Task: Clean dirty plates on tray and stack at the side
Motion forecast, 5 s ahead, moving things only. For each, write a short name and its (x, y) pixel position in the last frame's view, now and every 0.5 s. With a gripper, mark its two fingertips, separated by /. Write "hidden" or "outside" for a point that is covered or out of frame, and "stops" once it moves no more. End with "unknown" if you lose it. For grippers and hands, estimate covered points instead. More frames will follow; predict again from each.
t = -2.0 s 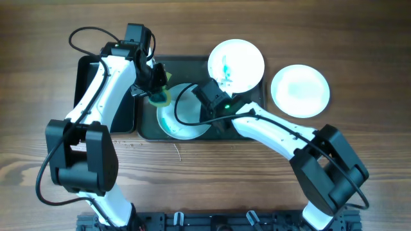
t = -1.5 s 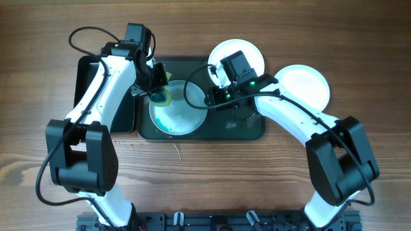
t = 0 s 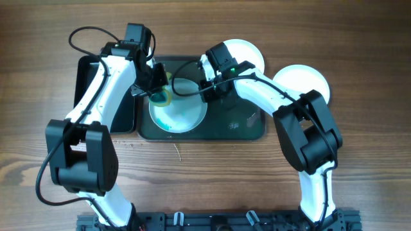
white plate: (178, 105) (181, 103) (184, 101) (186, 101) (186, 100) (185, 98) (184, 97) (188, 105) (205, 96) (215, 72) (220, 61)
green and yellow sponge: (160, 90) (165, 97) (169, 104) (189, 110) (181, 107) (168, 101) (164, 90) (157, 97) (156, 100) stops
robot's left gripper: (160, 89)/(160, 89) (163, 91)/(163, 91) (169, 104)/(170, 103) (196, 114)/(196, 114) (194, 109)/(194, 109) (162, 102)/(162, 102) (158, 83)/(159, 83) (155, 96)/(155, 96) (154, 99)/(154, 99) stops
robot's right gripper: (203, 94)/(203, 94) (211, 102)/(212, 102) (211, 102)/(212, 102) (213, 100)/(213, 101) (213, 99)/(213, 99) (212, 100)/(213, 100) (212, 100)/(212, 100) (215, 103)/(216, 103) (234, 84)/(234, 84) (242, 69)/(242, 69) (242, 67)/(242, 67)

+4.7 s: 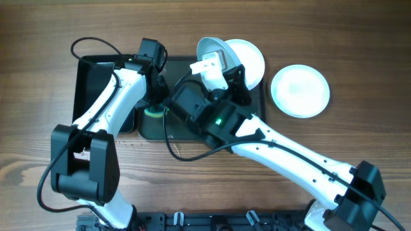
white plate: (219, 62) (219, 65) (226, 83) (281, 75) (298, 87) (300, 90) stops
white plate: (236, 65) (236, 65) (236, 65) (236, 65) (236, 65) (236, 65) (236, 65) (236, 65) (230, 74) (221, 88) (215, 95)
robot's right gripper: (242, 67)/(243, 67) (238, 70)/(238, 70) (248, 75)/(248, 75) (332, 82)/(332, 82) (336, 93)/(337, 93) (323, 86)/(334, 92) (263, 64)/(275, 68) (258, 76)/(265, 79) (257, 83)/(260, 84) (248, 94)/(248, 94) (232, 91)/(247, 91)

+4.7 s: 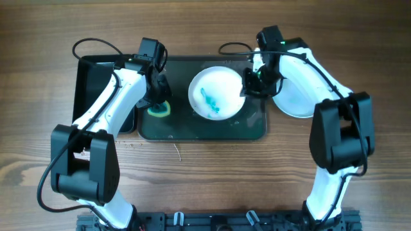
white plate: (217, 93) (215, 96) (213, 96) (207, 96) (200, 101) (193, 105) (188, 106) (186, 103) (184, 101) (183, 102) (182, 103)
green and yellow sponge: (159, 101) (159, 101) (159, 100) (160, 101) (167, 104) (175, 108) (178, 109) (177, 107) (175, 105) (173, 102) (171, 100)
robot's left gripper: (158, 100)/(158, 100) (158, 99)/(158, 99) (158, 99)/(158, 99) (159, 97)/(159, 97) (177, 96)/(177, 96) (178, 109)/(178, 109) (192, 111)/(192, 111) (186, 104)/(186, 104) (173, 103)/(174, 103) (186, 95)/(186, 95) (163, 101)/(163, 101)
robot's right gripper: (241, 95)/(248, 96) (231, 78)/(245, 75) (234, 86)/(239, 85) (232, 96)/(232, 96) (218, 106)/(218, 106) (216, 105)/(216, 105) (214, 102)/(214, 102) (211, 100)/(211, 100) (210, 101)/(211, 101) (211, 100)/(212, 101) (208, 102)/(208, 103)

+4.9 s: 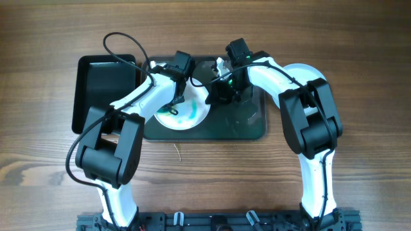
white plate: (182, 103) (182, 103) (182, 102) (182, 102) (182, 103) (183, 104) (182, 103) (181, 102) (189, 102) (201, 103) (214, 97)
green and yellow sponge: (171, 100) (171, 100) (170, 99) (174, 99) (183, 98) (191, 98) (184, 96) (176, 95) (171, 91) (167, 88) (164, 85)
robot's left gripper: (160, 100)/(160, 100) (178, 101)/(178, 101) (162, 94)/(162, 94) (164, 99)/(165, 99) (186, 94)/(186, 94) (191, 98)/(191, 98) (171, 91)/(171, 91) (157, 85)/(157, 85) (171, 101)/(171, 101) (170, 93)/(170, 93) (166, 85)/(166, 85)
robot's right gripper: (208, 102)/(208, 103) (211, 102)/(211, 102) (210, 101)/(210, 101) (208, 102)/(209, 103) (211, 102)/(211, 102) (210, 103)/(210, 103) (207, 104)/(208, 104) (207, 103)/(207, 103) (209, 104)/(209, 104) (218, 104)/(218, 104) (244, 89)/(244, 89)

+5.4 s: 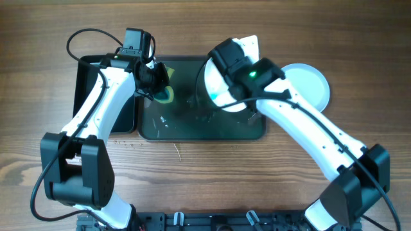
white plate: (228, 83) (232, 60) (230, 62) (235, 79) (304, 72) (301, 89) stops
green and yellow sponge: (162, 85) (162, 85) (162, 86) (162, 86) (162, 86) (160, 88) (118, 83) (119, 100) stops
robot's left gripper: (163, 85)/(163, 85) (163, 85)/(163, 85) (163, 86)/(163, 86) (162, 86)/(162, 86) (162, 86)/(162, 86) (161, 87)/(161, 87) (116, 83)/(116, 83) (104, 96)/(126, 93) (90, 81)/(123, 71) (86, 75)/(120, 65) (86, 75)/(120, 65)
robot's right gripper: (258, 73)/(258, 73) (253, 63)/(253, 63) (250, 66)/(250, 66) (265, 74)/(265, 74) (334, 82)/(334, 83) (318, 97)/(331, 105) (311, 76)/(328, 84) (295, 77)/(314, 83) (296, 74)/(328, 83) (324, 84)/(362, 92) (328, 85)/(364, 98)

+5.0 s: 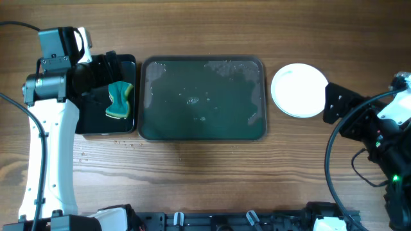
robot's left gripper: (86, 75)/(120, 65) (86, 75)/(120, 65) (86, 75)/(120, 65) (86, 75)/(120, 65) (86, 75)/(120, 65) (73, 74)/(111, 64) (84, 114)/(121, 107) (99, 119)/(134, 117) (100, 120)/(135, 118) (104, 124)/(137, 121) (104, 124)/(137, 121)
robot's right gripper: (328, 85)/(364, 98) (311, 101)/(347, 101) (284, 120)/(316, 114) stops

